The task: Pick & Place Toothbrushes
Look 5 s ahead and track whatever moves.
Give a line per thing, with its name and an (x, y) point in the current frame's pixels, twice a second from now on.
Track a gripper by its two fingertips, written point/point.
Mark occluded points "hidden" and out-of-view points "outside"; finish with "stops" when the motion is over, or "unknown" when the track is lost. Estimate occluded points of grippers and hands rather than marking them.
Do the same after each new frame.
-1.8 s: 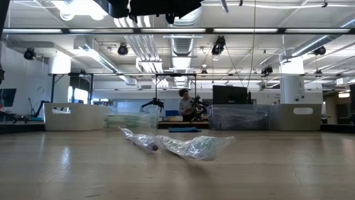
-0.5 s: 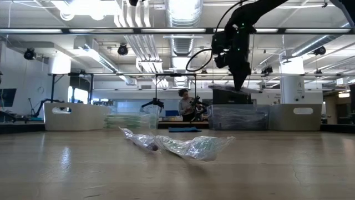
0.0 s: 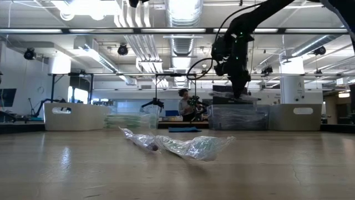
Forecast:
wrapped purple toothbrush: (235, 97) (234, 107) (235, 112) stops
robot's left gripper: outside outside outside outside (164, 7)/(167, 1) (174, 24)/(171, 18) (188, 55)/(174, 56) (187, 100)/(167, 104) (183, 109)/(159, 113) (179, 130)/(154, 135) (175, 141)/(151, 146)
robot's right gripper: (236, 98)/(236, 98) (238, 107)/(238, 107) (240, 114)/(240, 114) (238, 109)/(240, 110) (237, 89)/(241, 91) (239, 58)/(242, 61) (241, 47)/(243, 49) stops

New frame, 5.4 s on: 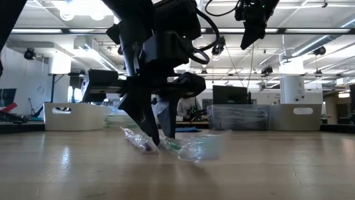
wrapped green toothbrush: (192, 147) (223, 147) (218, 100) (205, 62) (162, 59) (132, 84) (132, 97) (130, 113) (131, 117) stops
robot's left gripper: (170, 143)/(156, 145) (173, 141)/(171, 142) (203, 102)/(202, 102) (185, 67)/(185, 67) (153, 61)/(153, 61) (126, 84)/(126, 84) (123, 96)/(123, 96) (120, 110)/(120, 110) (119, 118)/(119, 118) (121, 110)/(122, 110) (122, 95)/(123, 94)

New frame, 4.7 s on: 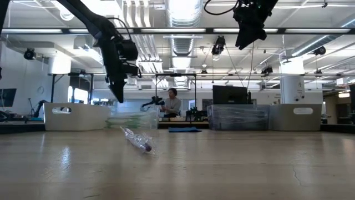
robot's left gripper: (121, 103)/(122, 103) (122, 95)/(121, 92) (106, 110)/(102, 109) (103, 114)/(101, 113) (107, 112)/(103, 111) (114, 111)/(111, 108) (126, 105)/(116, 102) (139, 108)/(125, 110) (137, 126)/(116, 128) (136, 138)/(115, 140) (134, 138)/(121, 140)

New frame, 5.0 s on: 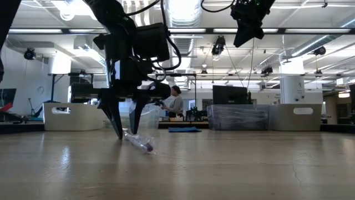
wrapped purple toothbrush: (140, 141) (152, 123) (172, 103) (191, 62) (209, 21) (211, 22) (212, 25) (217, 28) (231, 47) (237, 80) (237, 97)
robot's left gripper: (134, 138)/(121, 140) (129, 132)/(127, 132) (147, 100)/(146, 101) (178, 40)/(177, 41) (184, 19)/(184, 20) (185, 18)/(185, 19) (185, 18)/(185, 20) (183, 20)/(180, 28) (160, 51)/(160, 53) (171, 58)/(173, 54) (177, 54)/(181, 47)
robot's right gripper: (234, 46)/(236, 47) (233, 43)/(234, 45) (231, 23)/(231, 26) (218, 10)/(218, 21) (211, 7)/(210, 22) (210, 20)/(211, 32) (211, 26)/(211, 29) (213, 26)/(213, 29) (230, 48)/(230, 50) (243, 81)/(243, 82) (246, 100)/(246, 101)

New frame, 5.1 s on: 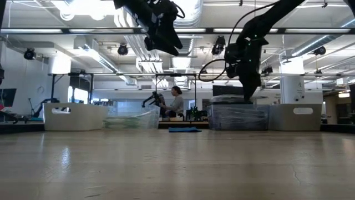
wrapped purple toothbrush: (237, 99) (237, 103) (240, 111) stops
robot's left gripper: (177, 54)/(181, 47) (179, 52)/(183, 45) (179, 52)/(183, 45) (179, 52)/(183, 45) (181, 40)/(183, 33) outside outside outside (95, 13)/(94, 12) (94, 32)/(93, 31) (96, 51)/(95, 51)
robot's right gripper: (246, 101)/(246, 101) (246, 104)/(246, 105) (247, 113)/(247, 113) (244, 110)/(246, 110) (230, 78)/(234, 83) (207, 6)/(208, 8) outside (249, 3)/(249, 3) (255, 15)/(254, 15) (260, 44)/(260, 44) (264, 67)/(263, 67)

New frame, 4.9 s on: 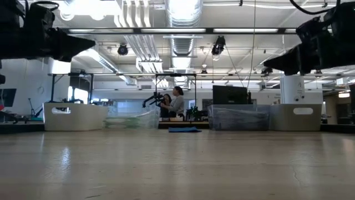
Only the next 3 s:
robot's left gripper: (96, 46)/(95, 46) (95, 62)/(95, 61) stops
robot's right gripper: (263, 63)/(263, 63) (269, 87)/(269, 87) stops

